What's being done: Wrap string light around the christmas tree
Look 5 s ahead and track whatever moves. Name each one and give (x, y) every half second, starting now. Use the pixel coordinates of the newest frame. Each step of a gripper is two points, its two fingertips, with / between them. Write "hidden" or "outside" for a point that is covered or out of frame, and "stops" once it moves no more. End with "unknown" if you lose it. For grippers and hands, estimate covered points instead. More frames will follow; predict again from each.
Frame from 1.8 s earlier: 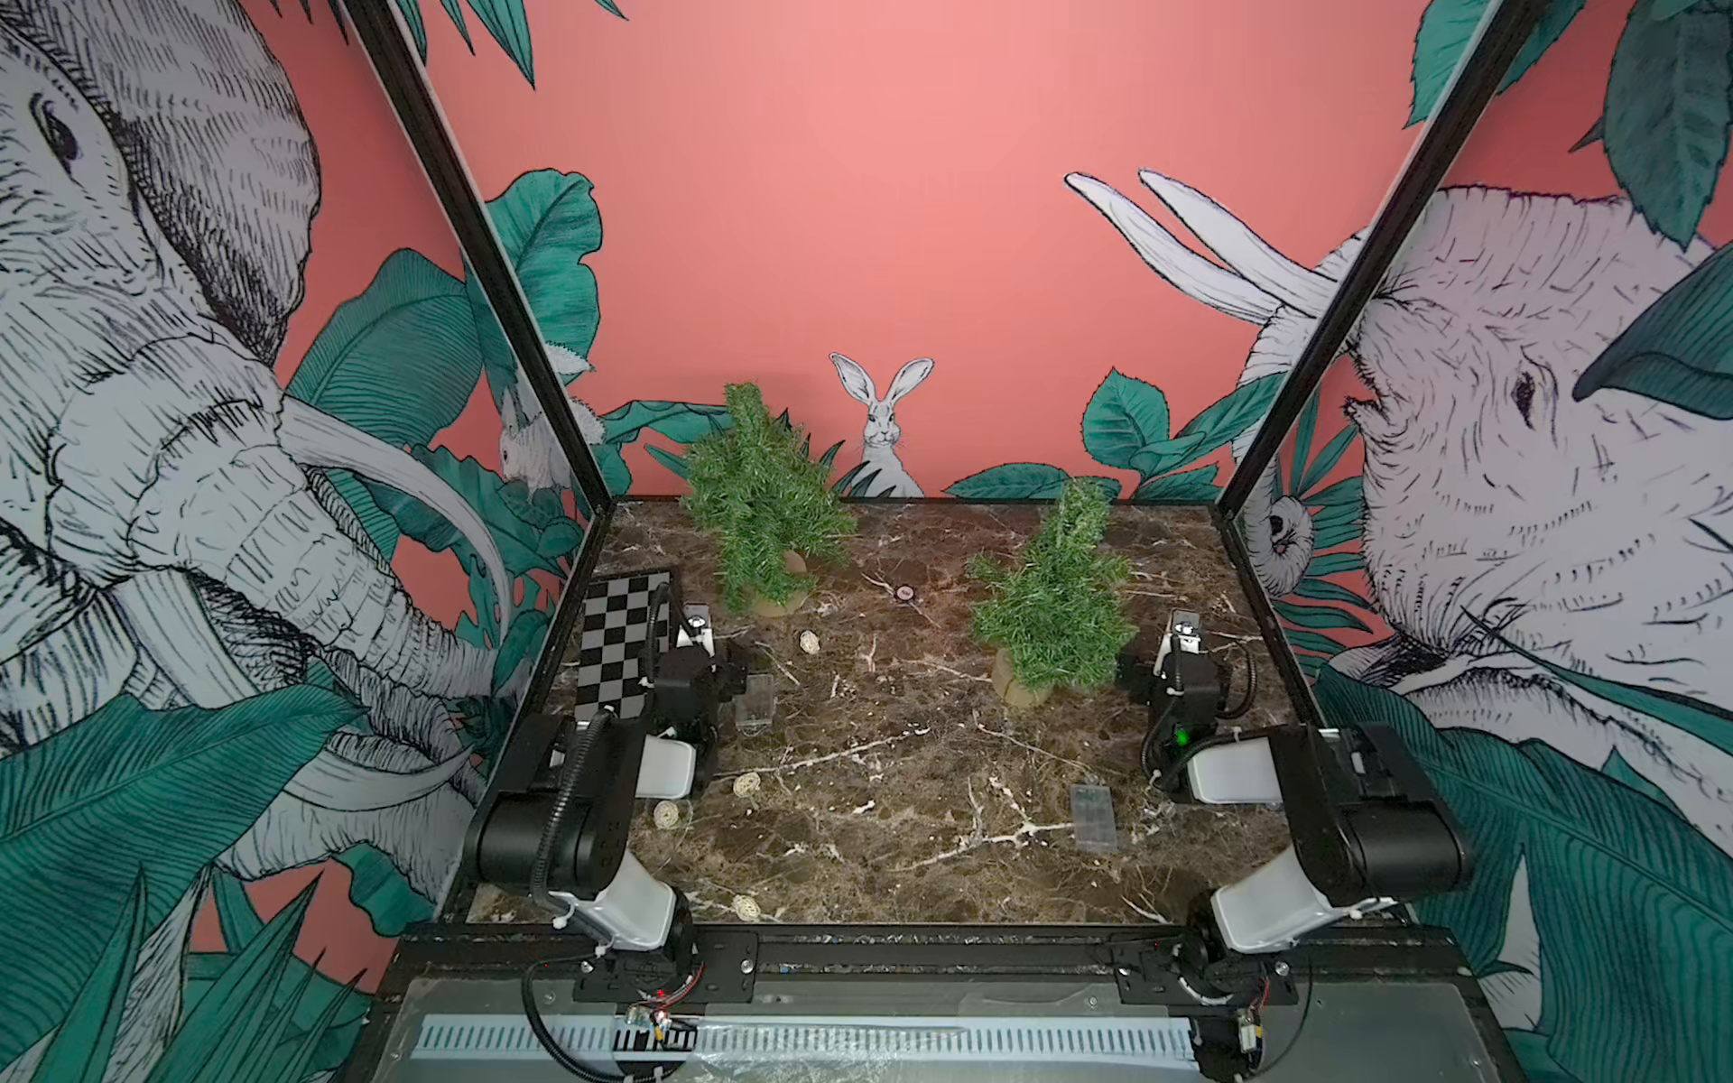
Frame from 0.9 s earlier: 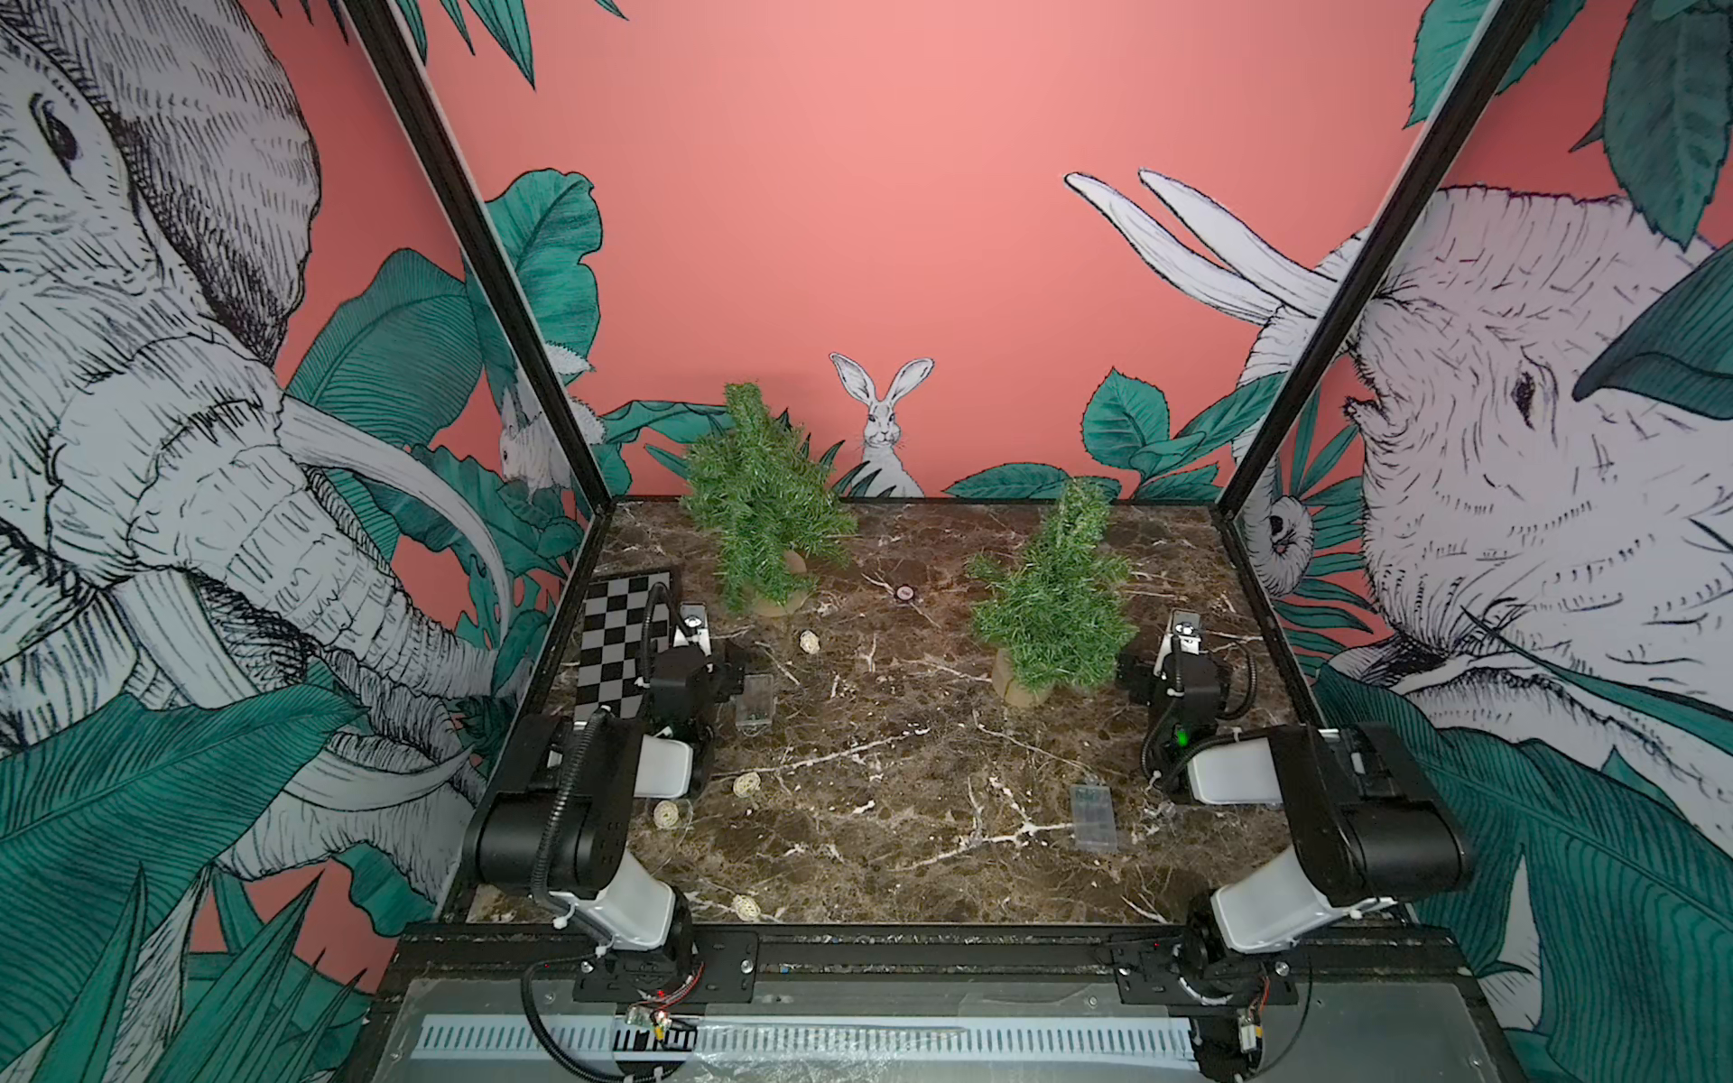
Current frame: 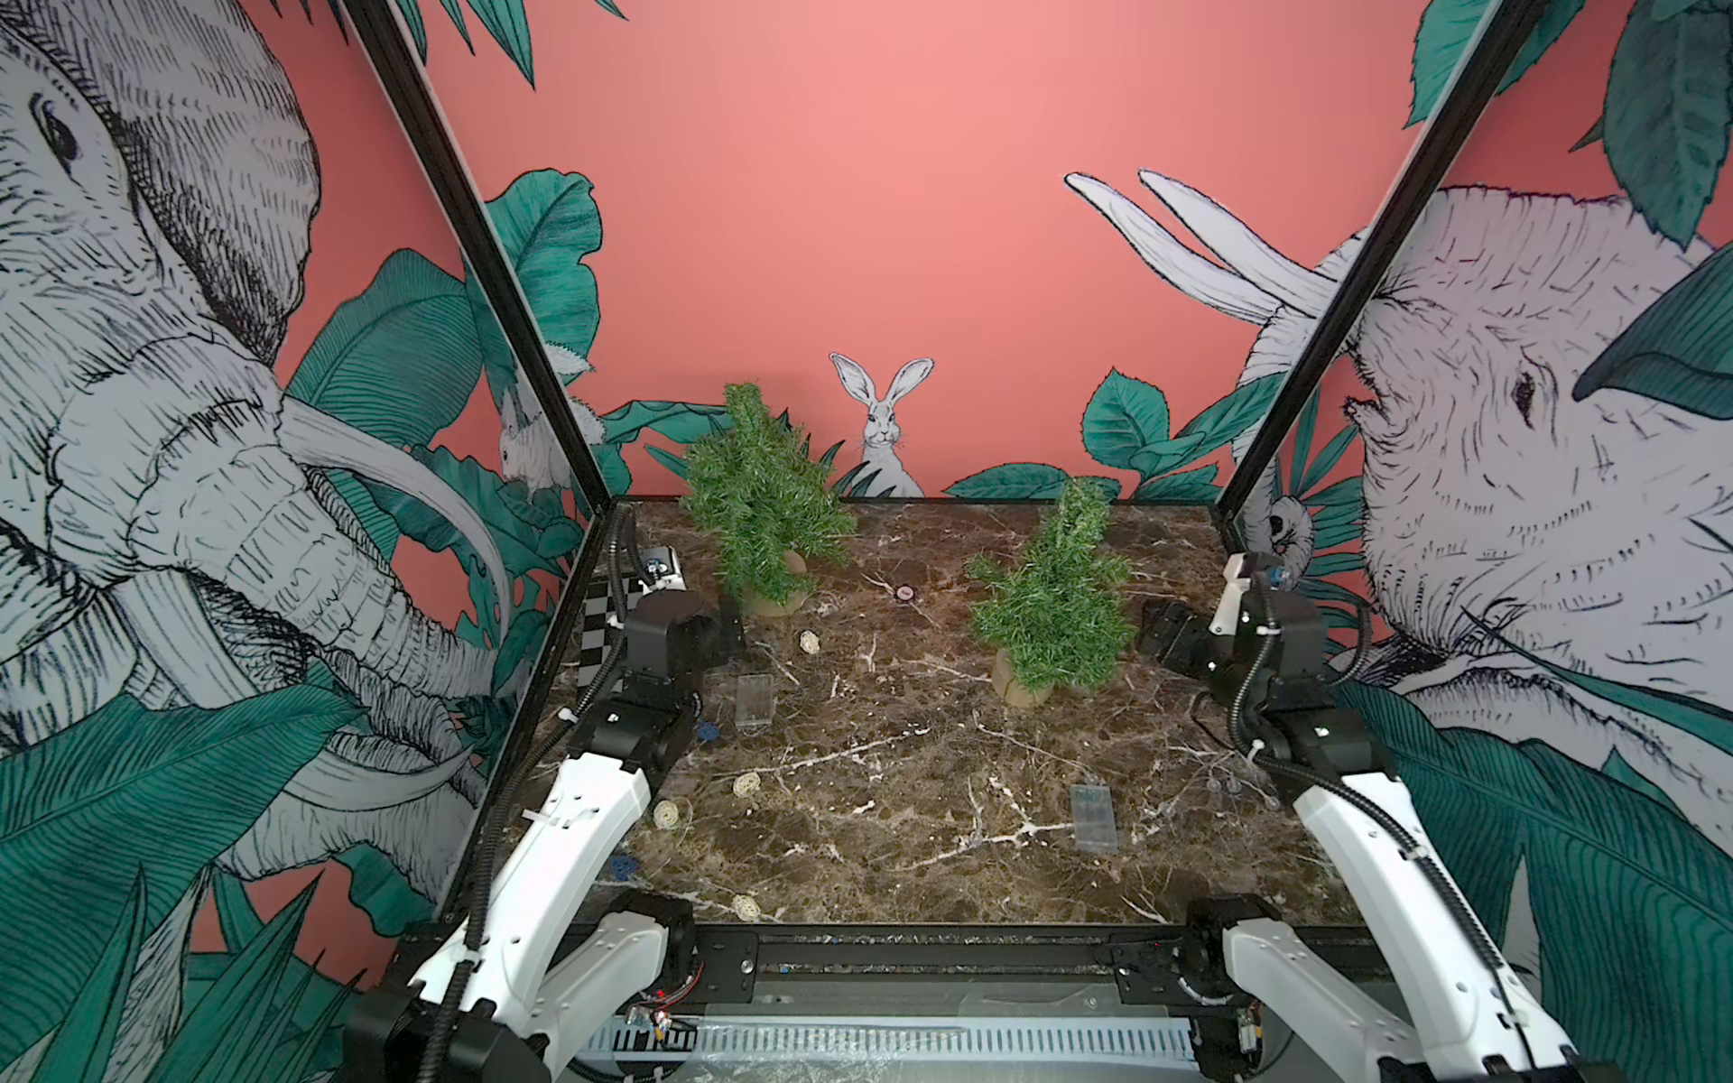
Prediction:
small christmas tree: (1053, 604) (1053, 604) (1053, 604) (1028, 591) (1006, 583) stops
left gripper: (707, 604)/(739, 606) (896, 593)/(883, 631) (1007, 653)/(983, 688) (993, 648)/(970, 681) (980, 647)/(958, 680) (969, 658)/(948, 693) (969, 656)/(948, 693) (966, 665)/(943, 702) (988, 767)/(962, 802) (1017, 845)/(986, 876) (1018, 845)/(987, 869)
right gripper: (1140, 631)/(1153, 601) (1145, 612)/(1132, 566) (1056, 560)/(1048, 517) (1031, 557)/(1025, 514) (1009, 557)/(1002, 515) (997, 566)/(986, 529) (1042, 616)/(1026, 580) (1083, 654)/(1062, 619) (1077, 680)/(1063, 653) (1072, 699)/(1064, 677) (1079, 709)/(1073, 688)

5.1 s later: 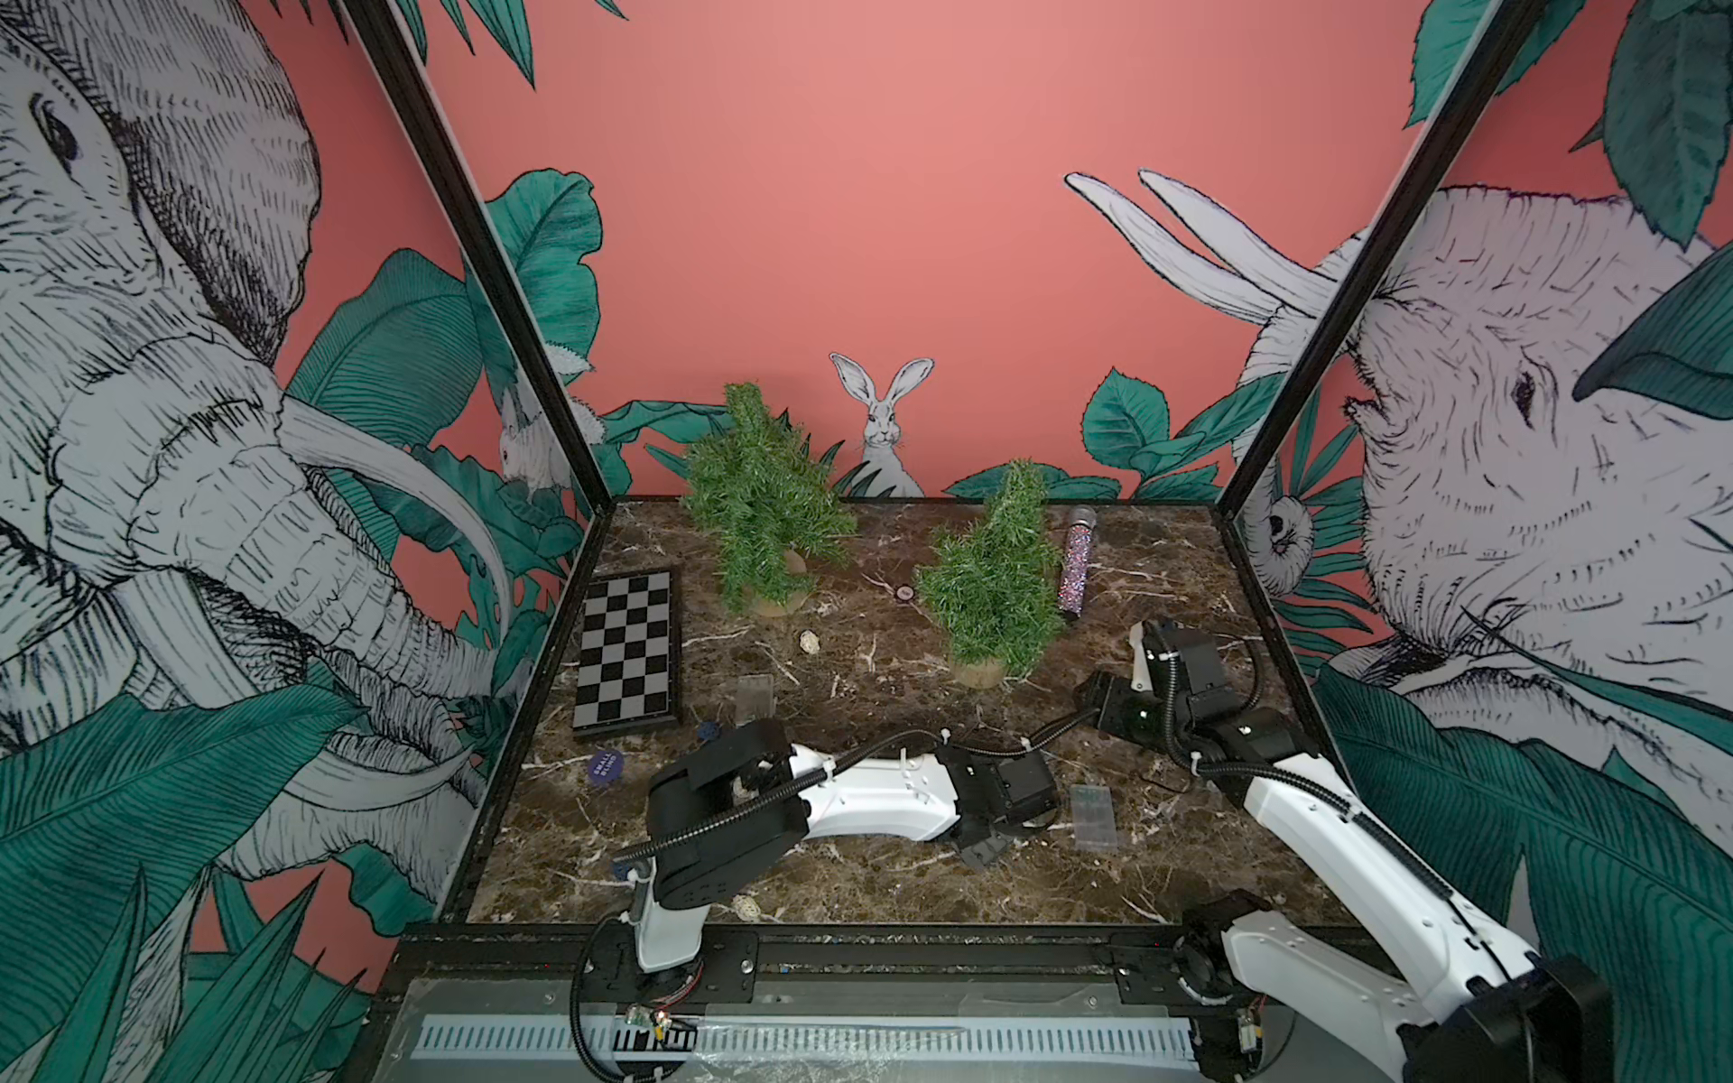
string light with clear battery box: (1132, 807) (1126, 807) (1103, 809) (1061, 806) (1035, 798) (1040, 796) stops
left gripper: (1015, 845)/(986, 866) (975, 818)/(948, 837) (957, 781)/(934, 802) (950, 759)/(929, 781) (941, 751)/(919, 774) (928, 750)/(906, 773) (924, 758)/(903, 780) (923, 761)/(902, 782) (923, 761)/(902, 782) (921, 763)/(900, 784) (912, 769)/(890, 791)
right gripper: (1080, 712)/(1075, 690) (1067, 726)/(1061, 701) (1032, 782)/(1013, 752) (990, 783)/(969, 749) (991, 770)/(975, 735) (1048, 773)/(1038, 745) (1068, 750)/(1080, 749) (1084, 747)/(1105, 757) (1094, 750)/(1116, 761) stops

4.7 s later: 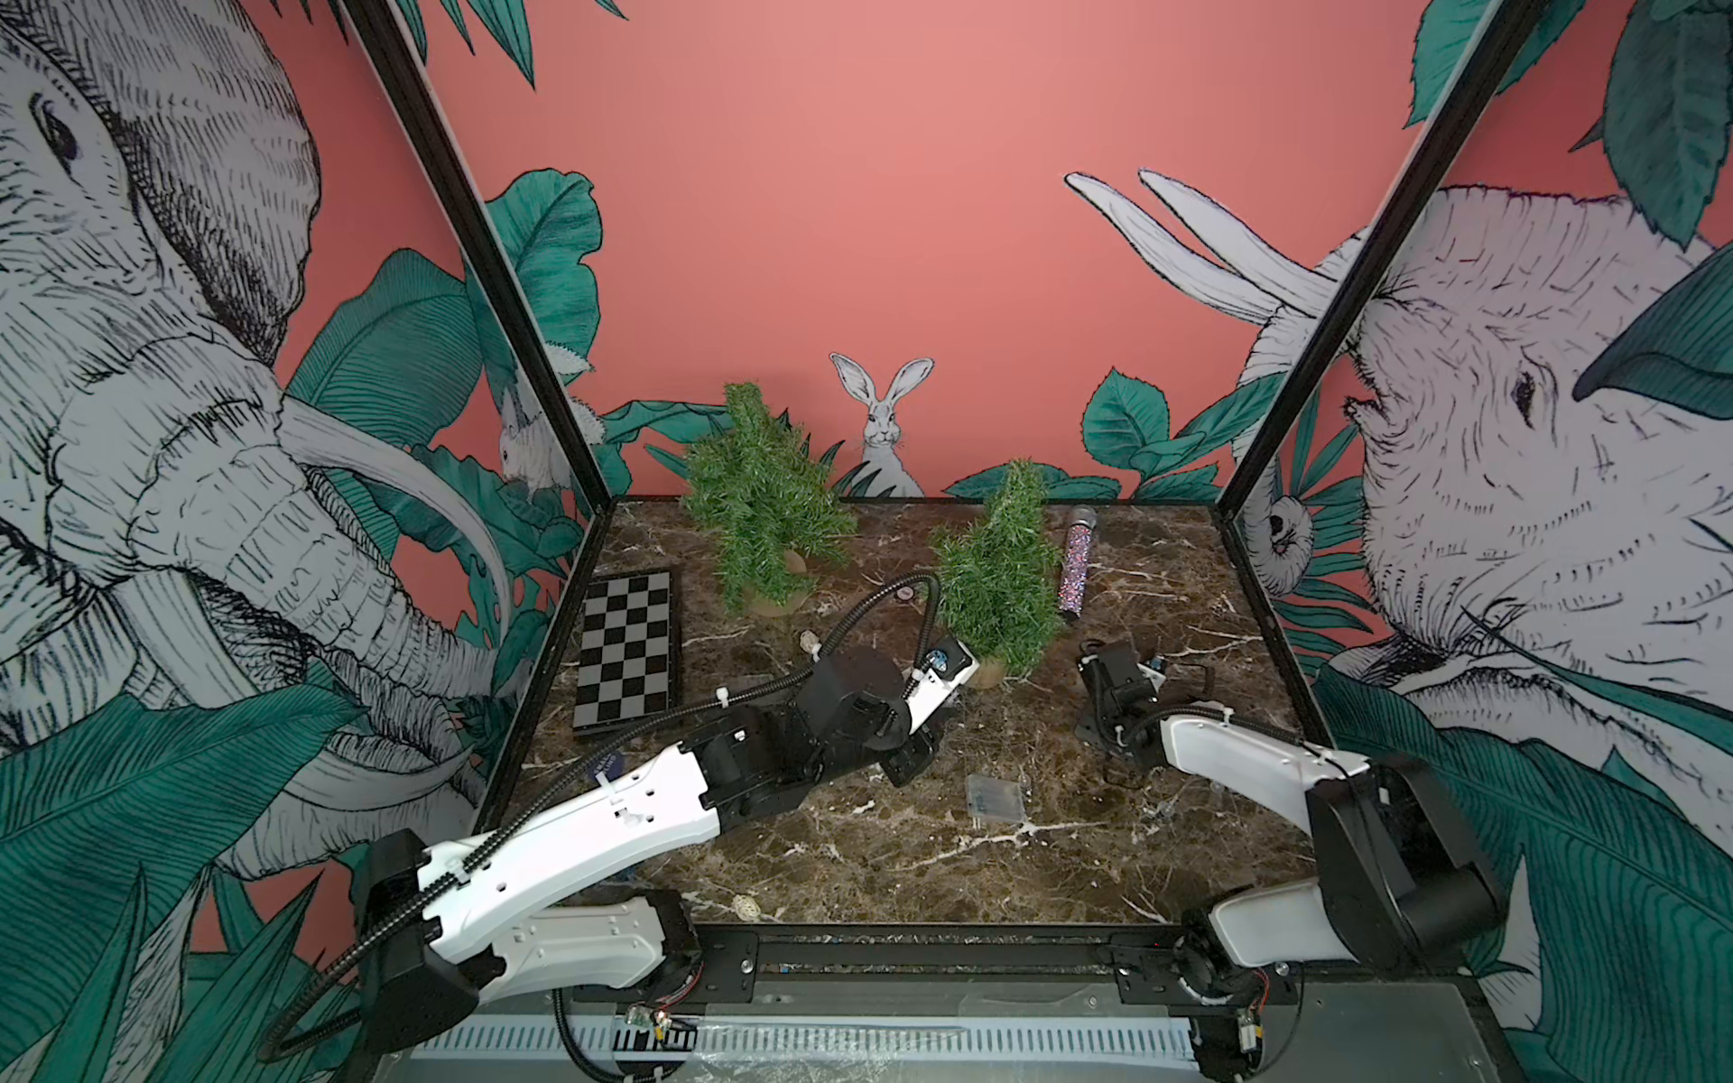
string light with clear battery box: (1056, 796) (1053, 796) (1048, 793) (1044, 772) (1029, 705) (997, 606) (978, 518) (981, 466) (993, 479) (1000, 508) (1007, 533)
left gripper: (921, 764)/(899, 785) (907, 772)/(885, 794) (894, 782)/(872, 803) (879, 791)/(858, 810) (863, 773)/(845, 792) (848, 735)/(832, 754) (845, 678)/(831, 697) (870, 601)/(857, 619) (904, 580)/(889, 600) (918, 605)/(897, 631) (923, 634)/(891, 671)
right gripper: (1094, 750)/(1116, 761) (1102, 757)/(1122, 766) (1113, 738)/(1129, 734) (1148, 691)/(1157, 665) (1178, 611)/(1183, 578) (1159, 481)/(1166, 451) (1161, 390)/(1169, 364) (1166, 342)/(1175, 320) (1168, 364)/(1178, 344) (1181, 422)/(1192, 401) (1202, 490)/(1213, 468)

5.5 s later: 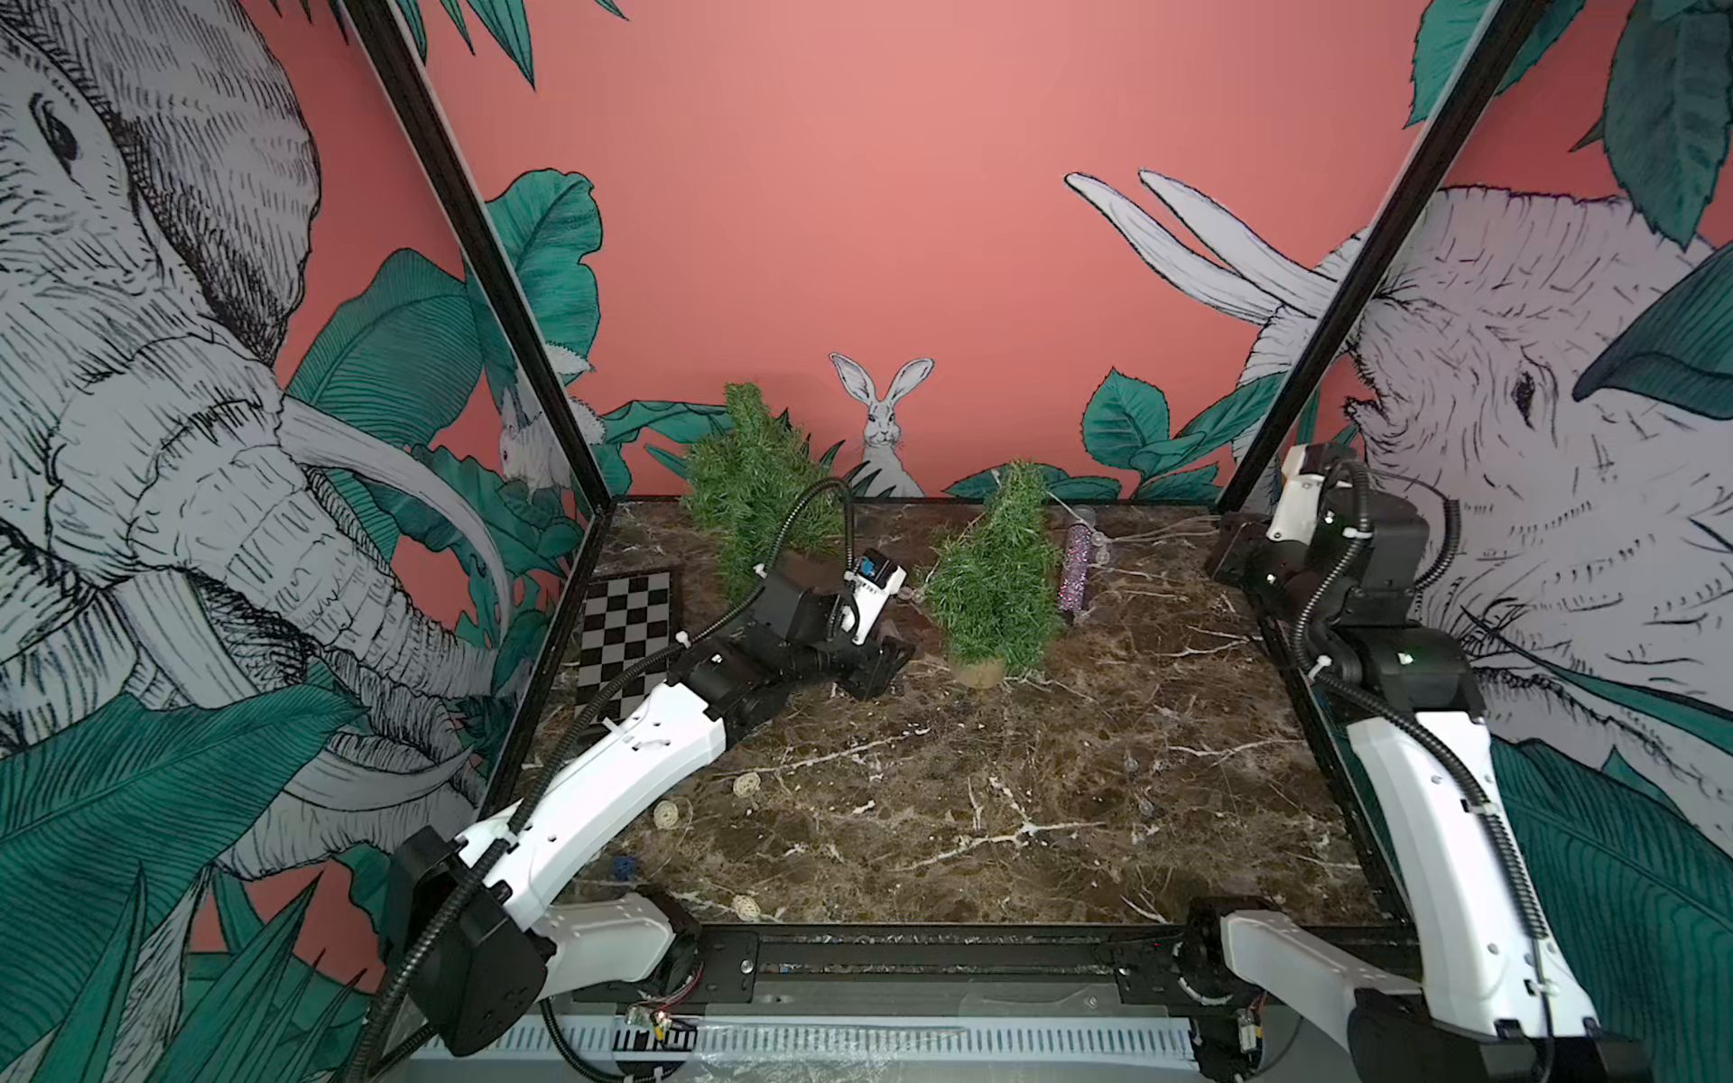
string light with clear battery box: (1013, 552) (1013, 569) (1017, 574) (1022, 580) stops
left gripper: (913, 655)/(872, 696) (1080, 728)/(1034, 772) (1051, 703)/(1013, 741) (1022, 679)/(992, 711) (1007, 676)/(980, 706) (1002, 688)/(975, 717) (996, 690)/(969, 719) (1019, 698)/(986, 732) (1061, 710)/(1018, 752) (1100, 714)/(1053, 760) (1097, 709)/(1048, 762)
right gripper: (1208, 569)/(1218, 547) (1194, 615)/(1186, 582) (1167, 642)/(1156, 611) (1140, 669)/(1125, 641) (1109, 663)/(1095, 637) (1075, 636)/(1064, 612) (1067, 656)/(1062, 631) (1094, 657)/(1088, 630) (1145, 648)/(1132, 615) (1163, 640)/(1148, 605) (1143, 618)/(1130, 586)

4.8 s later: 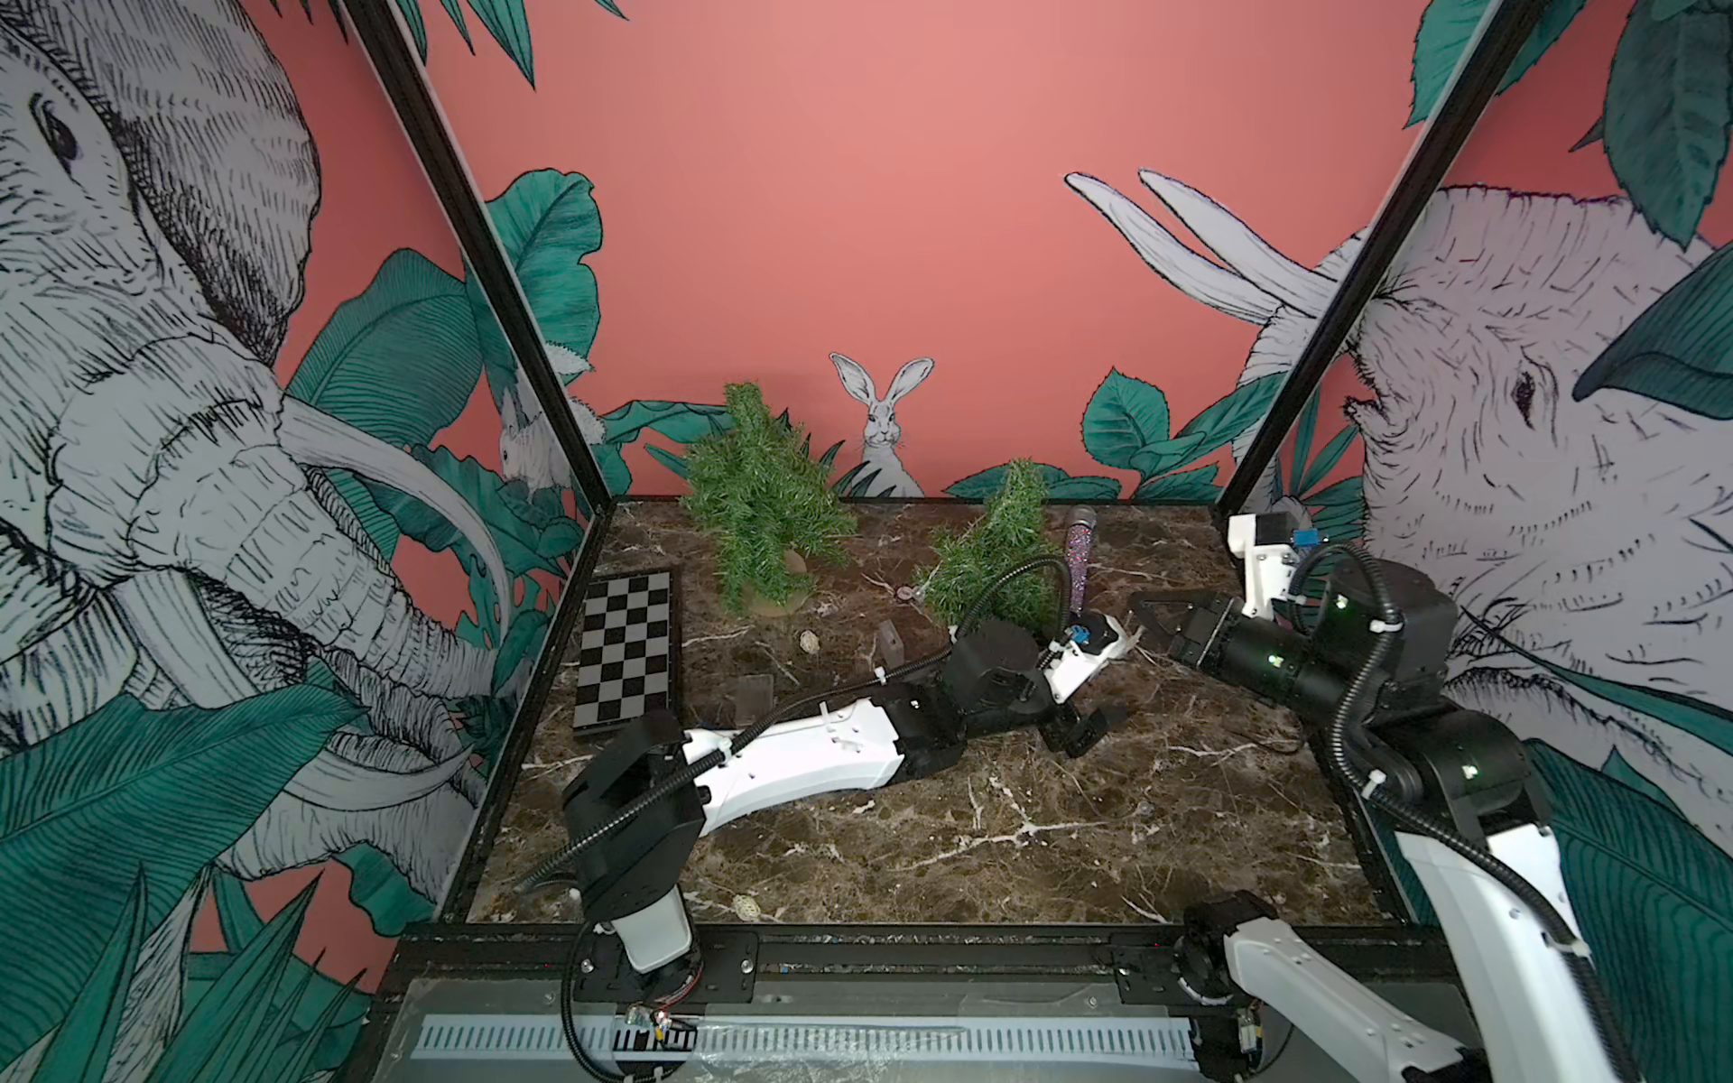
string light with clear battery box: (1024, 590) (1024, 588) (950, 577) (900, 592) (889, 573) (896, 550) (912, 535) (927, 533) (929, 533) (922, 553) (918, 564)
left gripper: (1121, 709)/(1078, 755) (1061, 709)/(1005, 772) (861, 610)/(832, 685) (800, 573)/(783, 624) (857, 485)/(838, 519) (889, 419)/(874, 449) (933, 371)/(919, 401) (965, 363)/(952, 393) (965, 361)/(949, 393) (919, 418)/(900, 460) (885, 433)/(867, 474)
right gripper: (1145, 636)/(1132, 604) (1140, 590)/(1126, 560) (1036, 547)/(1025, 522) (1006, 562)/(993, 538) (1083, 528)/(1067, 503) (1077, 472)/(1061, 444) (1045, 454)/(1028, 426) (992, 466)/(976, 441) (976, 475)/(958, 451) (990, 474)/(973, 450) (992, 474)/(975, 449)

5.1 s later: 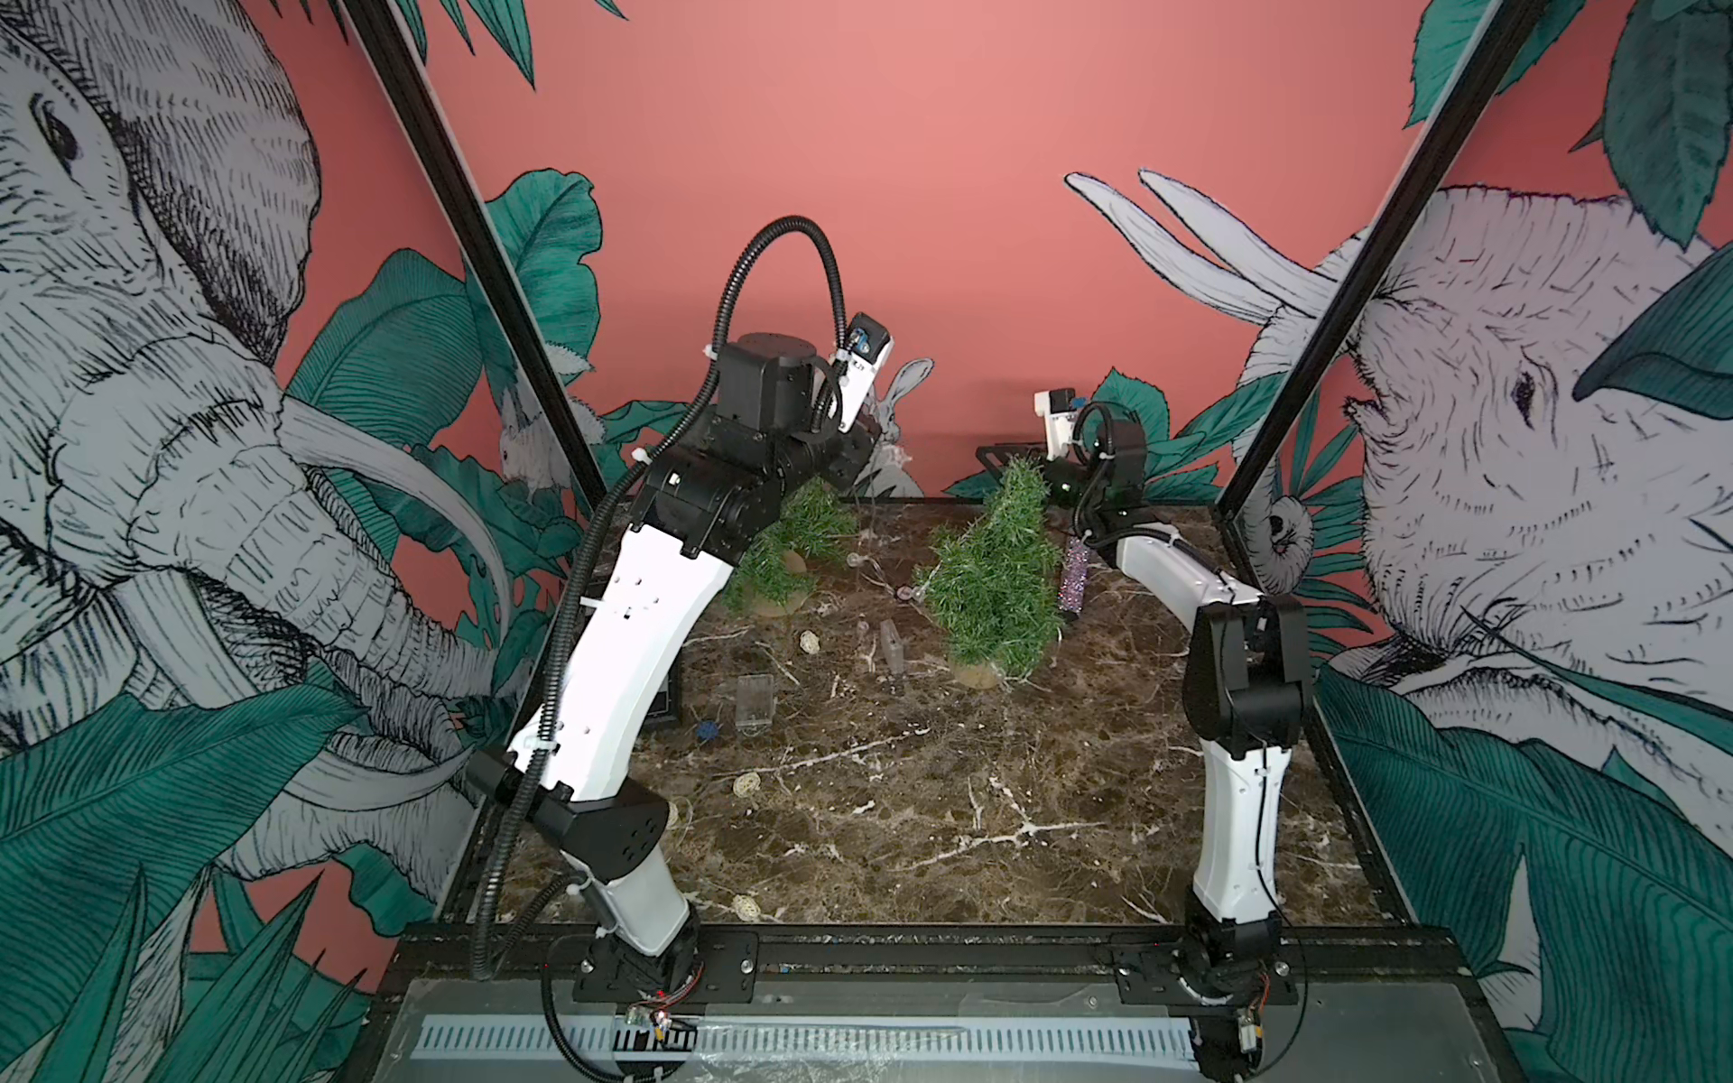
string light with clear battery box: (918, 566) (931, 533) (934, 533) (951, 535) (972, 522) (996, 501) (1031, 535) (1051, 559) (1051, 573) (1044, 574) (1030, 579)
left gripper: (880, 433)/(861, 474) (940, 357)/(923, 387) (959, 352)/(945, 382) (983, 334)/(969, 388) (991, 337)/(969, 403) (991, 352)/(956, 422) (988, 420)/(946, 480) (986, 529)/(947, 578) (1119, 650)/(1067, 691) (1178, 643)/(1117, 686) (1138, 649)/(1081, 707)
right gripper: (991, 474)/(975, 449) (983, 460)/(964, 430) (975, 460)/(953, 430) (961, 442)/(945, 416) (1014, 423)/(1008, 392) (1102, 403)/(1108, 363) (1180, 444)/(1192, 392) (1200, 504)/(1200, 452) (1187, 538)/(1175, 496) (1162, 546)/(1149, 513) (1134, 567)/(1120, 535)

